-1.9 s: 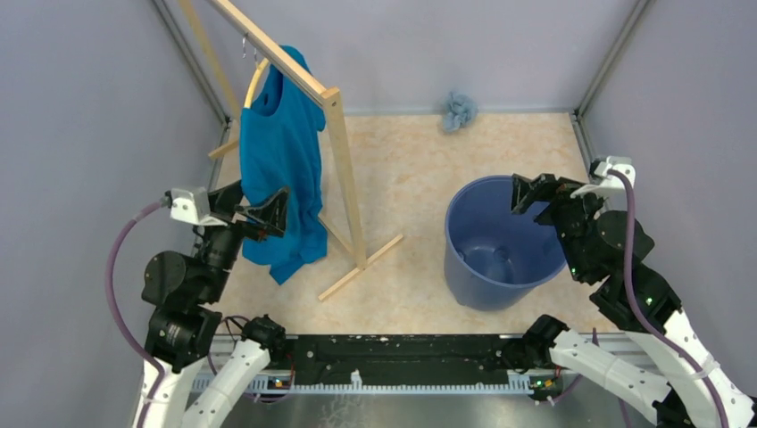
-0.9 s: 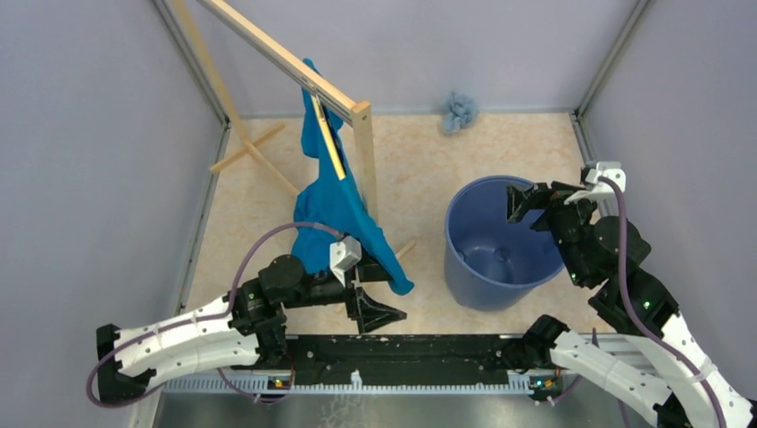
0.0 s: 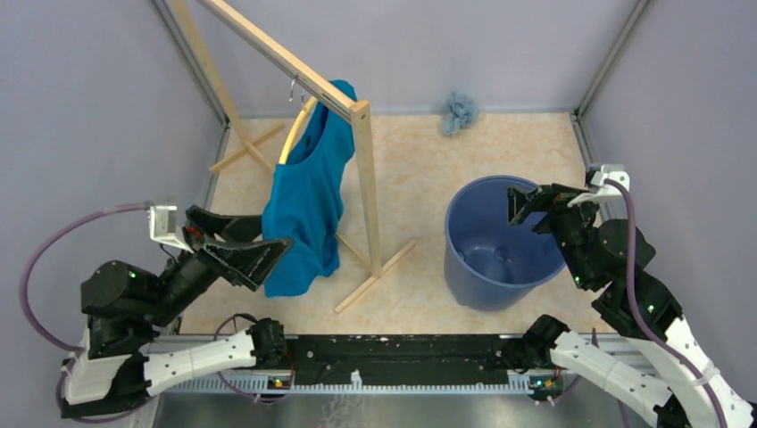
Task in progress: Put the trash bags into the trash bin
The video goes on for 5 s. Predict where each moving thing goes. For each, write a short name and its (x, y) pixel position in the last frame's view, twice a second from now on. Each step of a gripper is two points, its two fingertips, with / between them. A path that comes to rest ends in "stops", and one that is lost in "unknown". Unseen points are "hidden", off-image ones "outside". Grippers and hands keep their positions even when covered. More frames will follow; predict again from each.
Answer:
wooden clothes rack: (303, 154) (303, 154) (303, 154) (303, 154) (303, 154) (304, 153) (309, 149) (294, 138) stops
teal T-shirt on a hanger: (307, 193) (302, 205) (306, 199) (310, 194) (310, 194) (311, 194) (314, 192) (298, 184) (296, 179) (297, 173) (301, 179)
robot's left gripper: (274, 216)/(292, 236) (268, 156)/(297, 188) (186, 185)/(206, 191) (360, 200)/(369, 254) (404, 255)/(419, 291) (364, 254)/(392, 273) (352, 238)/(386, 246) (342, 220)/(375, 224) (369, 240)/(391, 257) (412, 286)/(423, 316) (434, 268)/(454, 294)
robot's right gripper: (510, 184)/(552, 183) (502, 192)/(543, 187) (497, 190)/(538, 184) (484, 189)/(524, 180) (485, 193)/(525, 184) (486, 196)/(526, 187) (486, 198)/(525, 190) (480, 201)/(519, 192) (481, 201)/(520, 192) (482, 200)/(522, 191) (501, 197)/(540, 185)

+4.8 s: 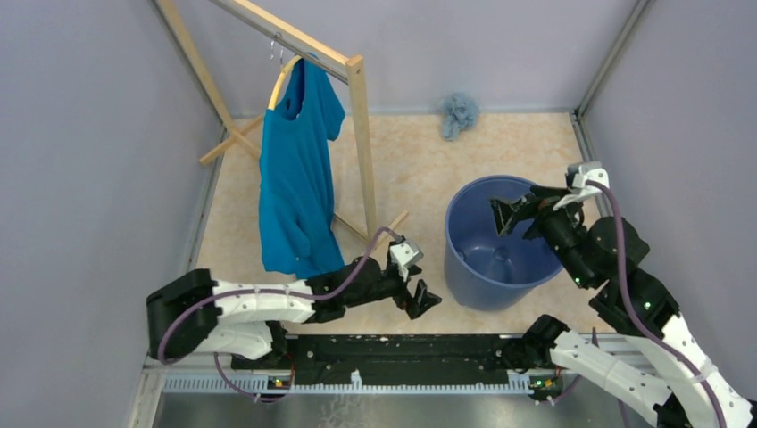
light blue plastic trash bag: (459, 115) (459, 115) (459, 115) (459, 115) (459, 115) (459, 115) (459, 115) (457, 116) (430, 215) (415, 254) (419, 267)
blue trash bin: (504, 241) (522, 235) (581, 231) (584, 231) stops
robot's left gripper: (422, 271)/(441, 298) (462, 263)/(481, 289) (513, 258)/(530, 285) (467, 256)/(487, 284) (377, 259)/(397, 289) (361, 269)/(379, 299) (356, 270)/(374, 301) (357, 272)/(377, 301) (370, 275)/(393, 302) (380, 280)/(408, 293) (371, 282)/(400, 289)
robot's right gripper: (491, 195)/(531, 186) (509, 200)/(548, 187) (518, 206)/(557, 193) (514, 198)/(554, 185) (437, 159)/(477, 151) (433, 152)/(462, 149) (432, 137)/(459, 140) (444, 135)/(444, 135) (436, 232)/(436, 232) (421, 278)/(424, 275) (423, 242)/(438, 233)

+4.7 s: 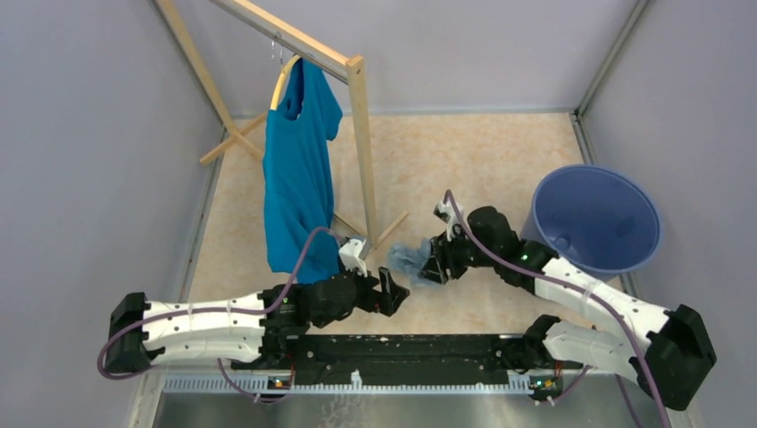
light blue plastic trash bag: (410, 262) (426, 272) (439, 279) (435, 279) (422, 279) (412, 275) (402, 270) (404, 267) (390, 269) (374, 272) (370, 273)
robot's left gripper: (379, 280)/(407, 290) (372, 278)/(403, 285) (403, 267)/(434, 280) (410, 278)/(426, 286) (402, 277)/(402, 277) (398, 260)/(398, 260) (399, 256)/(399, 256) (382, 251)/(382, 251) (349, 247)/(349, 247) (334, 248)/(334, 248) (332, 250)/(332, 250)
robot's right gripper: (419, 273)/(429, 264) (426, 250)/(443, 242) (450, 241)/(467, 235) (457, 238)/(477, 231) (444, 252)/(461, 244) (414, 286)/(428, 276) (413, 273)/(432, 266) (440, 265)/(440, 265) (437, 259)/(442, 256) (420, 268)/(441, 259) (408, 261)/(425, 255)

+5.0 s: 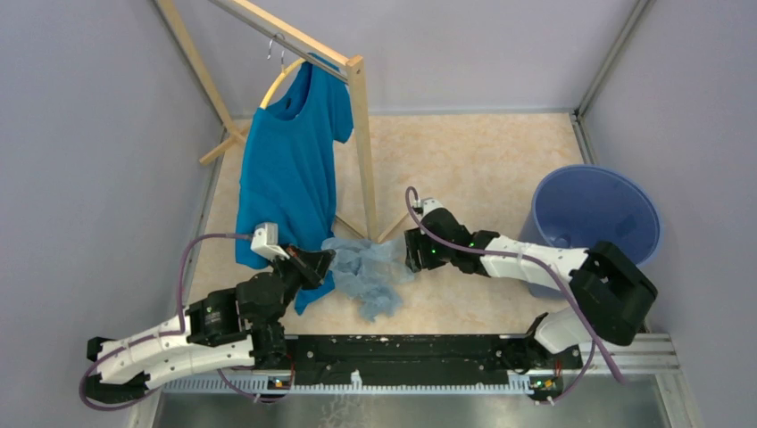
light blue plastic trash bag: (370, 273) (377, 268) (396, 266) (449, 213) (445, 194) (474, 171) (454, 190) (439, 214) (447, 196) (460, 166) (447, 194)
robot's left gripper: (332, 250)/(332, 250) (335, 252)/(335, 252) (391, 237)/(391, 237) (440, 205)/(440, 205) (409, 241)/(409, 241) (406, 155)/(406, 155) (395, 243)/(395, 243) (388, 238)/(388, 238) (350, 154)/(350, 154) (408, 229)/(408, 229) (403, 231)/(403, 231)
robot's right gripper: (407, 261)/(425, 255) (407, 255)/(407, 255) (441, 226)/(441, 226) (463, 192)/(464, 192) (461, 226)/(461, 226) (570, 132)/(570, 132) (455, 225)/(455, 225) (469, 211)/(470, 211) (554, 134)/(554, 133) (453, 223)/(453, 223) (460, 213)/(460, 213)

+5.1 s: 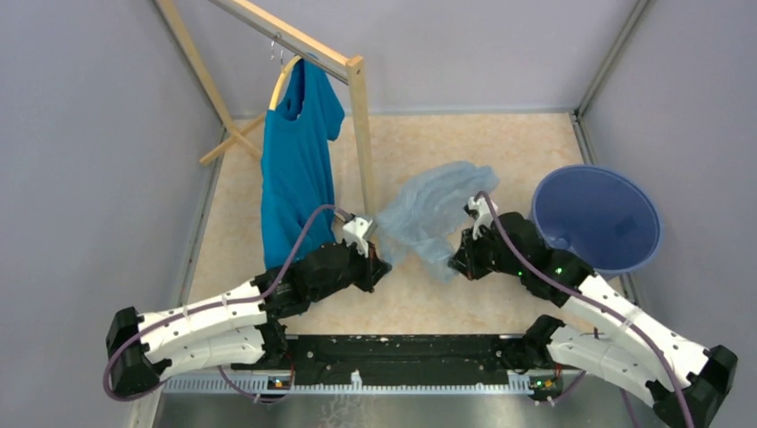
light blue plastic trash bag: (432, 215) (445, 186) (458, 156) (439, 184) (424, 201) (429, 204) (434, 227) (433, 202) (455, 164) (469, 151) (457, 161)
robot's left gripper: (390, 263)/(390, 263) (372, 179)/(372, 179) (395, 207)/(395, 207) (376, 254)/(376, 254) (339, 166)/(339, 166) (370, 235)/(370, 235) (374, 250)/(374, 250) (363, 158)/(363, 158) (389, 221)/(389, 221) (372, 253)/(372, 253) (380, 159)/(380, 159)
robot's right gripper: (449, 259)/(449, 259) (545, 176)/(545, 176) (463, 177)/(463, 176) (448, 245)/(448, 245) (552, 157)/(552, 157) (465, 217)/(465, 217) (458, 226)/(458, 226) (545, 148)/(545, 147) (459, 215)/(459, 215) (466, 227)/(466, 227) (524, 138)/(525, 138)

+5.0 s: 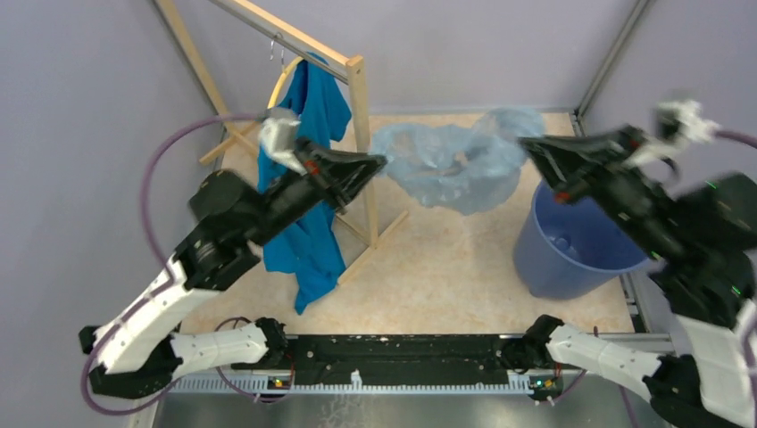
light blue plastic trash bag: (457, 161) (440, 189) (427, 212) (424, 224) (420, 237) (391, 242) (378, 246) (379, 248) (377, 250) (372, 252) (367, 249)
blue trash bin: (588, 231) (588, 231) (588, 231) (588, 231) (588, 231) (588, 231) (585, 231) (543, 224) (509, 220) (488, 219) (475, 219)
robot's left gripper: (383, 158)/(383, 158) (340, 187)/(340, 187) (392, 177)/(392, 177) (364, 179)/(364, 179) (361, 210)/(361, 210) (326, 210)/(326, 210) (303, 212)/(303, 212) (310, 210)/(310, 210) (307, 202)/(307, 202) (300, 199)/(300, 199) (299, 199)/(299, 199)
robot's right gripper: (521, 137)/(521, 137) (512, 170)/(512, 170) (510, 171)/(510, 171) (520, 194)/(524, 192) (516, 199)/(547, 193) (507, 202)/(549, 206) (506, 215)/(538, 217) (497, 221)/(498, 221) (437, 231)/(437, 231) (435, 240)/(454, 225) (441, 272)/(453, 244)

